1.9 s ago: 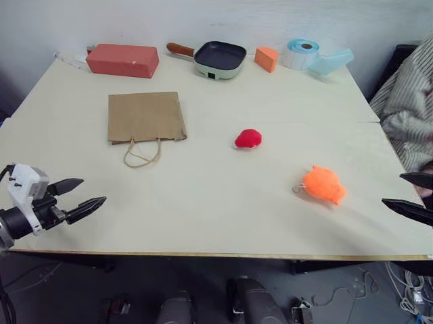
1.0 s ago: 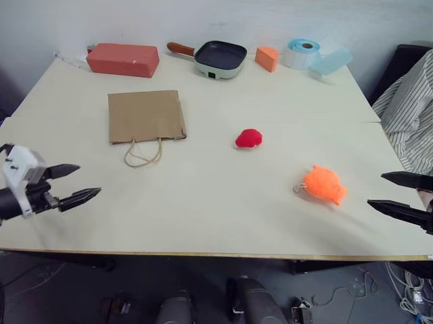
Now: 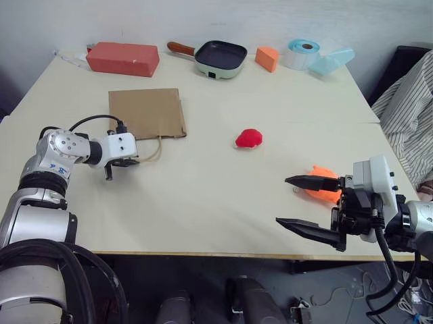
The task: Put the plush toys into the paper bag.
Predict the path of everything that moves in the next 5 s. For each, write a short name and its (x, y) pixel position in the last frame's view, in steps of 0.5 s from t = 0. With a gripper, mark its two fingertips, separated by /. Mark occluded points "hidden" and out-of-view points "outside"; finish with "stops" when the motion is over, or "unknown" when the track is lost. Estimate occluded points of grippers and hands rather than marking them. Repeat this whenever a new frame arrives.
brown paper bag: (147, 117) (166, 122) (211, 144) (215, 151) (222, 169) (221, 172) (216, 165) (224, 169) (232, 172) stops
orange plush toy: (323, 185) (323, 185) (323, 185) (320, 182) (316, 180) (313, 180) (312, 179) (317, 181) (321, 183) (317, 182) (316, 177)
left gripper: (134, 148)/(140, 162) (170, 134)/(173, 137) (221, 132)/(223, 134) (239, 116)/(241, 119) (258, 113)/(260, 116) (257, 124)/(259, 127) (245, 84)/(247, 87) (246, 102)/(248, 104) (248, 119)/(249, 121) stops
right gripper: (284, 180)/(275, 219) (282, 172)/(267, 205) (242, 171)/(241, 173) (224, 153)/(223, 155) (209, 173)/(207, 178) (210, 169)/(206, 187) (205, 166)/(200, 182) (262, 165)/(247, 183) (319, 165)/(294, 184) (318, 173)/(305, 186) (314, 174)/(308, 182)

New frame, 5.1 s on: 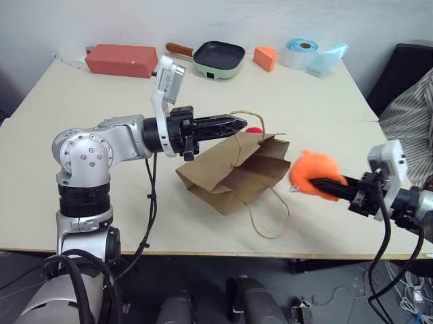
brown paper bag: (234, 173) (230, 171) (214, 164) (210, 166) (206, 168) (207, 169) (210, 169) (209, 168) (193, 163) (195, 168) (195, 169)
orange plush toy: (317, 176) (243, 177) (223, 177) (216, 178) (210, 179) (210, 178) (213, 178) (212, 176) (202, 172) (202, 175) (202, 176)
red plush toy: (253, 136) (253, 136) hidden hidden (246, 134) (260, 133) (285, 131) (249, 157) hidden hidden (207, 157)
left gripper: (246, 121)/(248, 124) (248, 123)/(249, 126) (234, 123)/(235, 126) (216, 127)/(218, 129) (198, 130)/(200, 132) (199, 129)/(200, 132) (205, 126)/(207, 128) (218, 121)/(220, 124) (225, 127)/(226, 130) stops
right gripper: (313, 174)/(309, 181) (245, 173)/(240, 181) (226, 166)/(222, 175) (239, 147)/(233, 158) (252, 128)/(245, 142) (263, 131)/(260, 140) (291, 135)/(289, 141) (258, 163)/(256, 167) (206, 149)/(204, 155) (246, 162)/(234, 182) (255, 195)/(238, 209)

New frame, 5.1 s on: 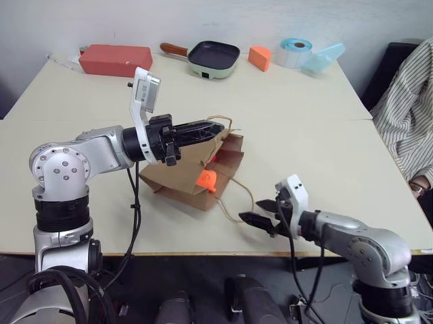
brown paper bag: (195, 169) (191, 168) (194, 168) (196, 169) (196, 169) (204, 167) (226, 161) (248, 156) (243, 154) (243, 157) (244, 158)
orange plush toy: (202, 176) (200, 174) (202, 175) (203, 176) (203, 176) (211, 172) (232, 162) (252, 152) (249, 148) (249, 152) (250, 153)
red plush toy: (207, 157) hidden hidden (209, 157) (209, 157) (215, 155) (229, 150) (244, 145) hidden hidden hidden
left gripper: (223, 125)/(225, 128) (223, 124)/(225, 127) (222, 123)/(224, 125) (223, 122)/(224, 124) (221, 121)/(223, 124) (221, 116)/(223, 119) (226, 106)/(228, 109) (231, 96)/(233, 99) (228, 91)/(232, 97) (208, 110)/(218, 124) (199, 142)/(210, 167)
right gripper: (256, 202)/(238, 215) (244, 199)/(242, 202) (251, 191)/(250, 193) (258, 189)/(256, 194) (250, 208)/(246, 224) (242, 199)/(240, 214) (250, 177)/(248, 187) (258, 154)/(257, 161) (265, 138)/(262, 154) (293, 133)/(286, 164) (315, 144)/(308, 166)

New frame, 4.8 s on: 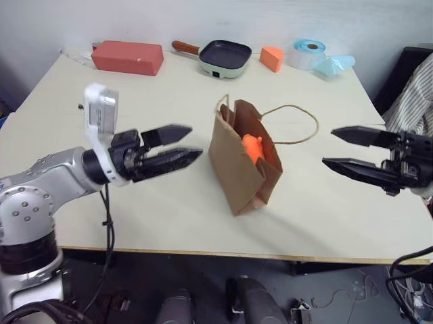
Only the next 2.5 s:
brown paper bag: (244, 158) (244, 158) (225, 158) (221, 155) (222, 151) (238, 176)
orange plush toy: (250, 153) (250, 153) (229, 153) (224, 152) (223, 153) (234, 182)
left gripper: (192, 128)/(203, 151) (210, 161)/(221, 189) (223, 162)/(238, 190) (213, 157)/(235, 179) (214, 165)/(224, 176) (210, 185)/(212, 188)
right gripper: (331, 132)/(322, 160) (290, 163)/(287, 174) (239, 177)/(238, 180) (223, 182)/(222, 186) (223, 184)/(222, 186) (267, 186)/(266, 190)

